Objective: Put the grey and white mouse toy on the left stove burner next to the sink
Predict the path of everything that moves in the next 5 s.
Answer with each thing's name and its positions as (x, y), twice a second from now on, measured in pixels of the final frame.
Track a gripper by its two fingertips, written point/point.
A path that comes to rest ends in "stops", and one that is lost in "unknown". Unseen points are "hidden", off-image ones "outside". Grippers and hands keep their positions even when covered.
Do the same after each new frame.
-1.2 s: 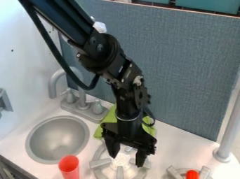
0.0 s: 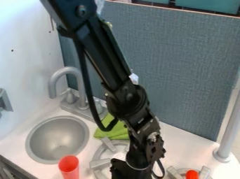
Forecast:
grey and white mouse toy: hidden hidden hidden (127, 160) (123, 162) (119, 164) (114, 167) (111, 167) stops
black robot gripper: outside outside outside (117, 159)/(137, 167) (114, 161)/(133, 168) (109, 163)/(129, 170) (104, 165)/(124, 171) (103, 164)/(125, 170) (104, 155)/(130, 161) (106, 139)/(134, 146) (106, 138)/(133, 145)

